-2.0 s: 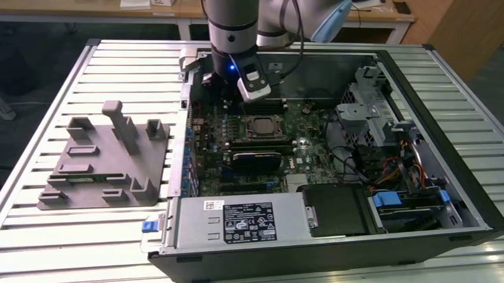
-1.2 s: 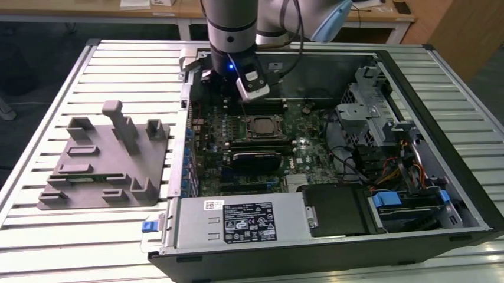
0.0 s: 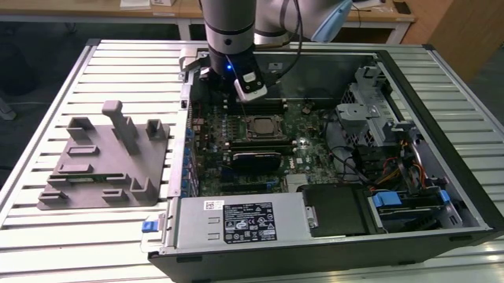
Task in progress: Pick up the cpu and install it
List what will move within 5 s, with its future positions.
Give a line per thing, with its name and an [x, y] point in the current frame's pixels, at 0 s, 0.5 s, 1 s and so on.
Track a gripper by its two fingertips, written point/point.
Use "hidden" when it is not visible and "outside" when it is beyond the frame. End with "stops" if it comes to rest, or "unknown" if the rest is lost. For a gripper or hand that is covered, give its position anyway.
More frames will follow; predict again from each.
metal CPU socket lever: [243, 109] [243, 109] [243, 108] [250, 109] [256, 110] stops
gripper: [234, 105]/[234, 105] [234, 105]/[234, 105] [237, 105]/[237, 105] [242, 105]/[242, 105] [248, 105]/[248, 105] [256, 104]/[255, 104] [263, 104]/[262, 104] [268, 104]/[268, 104] [268, 104]/[268, 104] [269, 107]/[269, 107] [269, 110]/[269, 110]

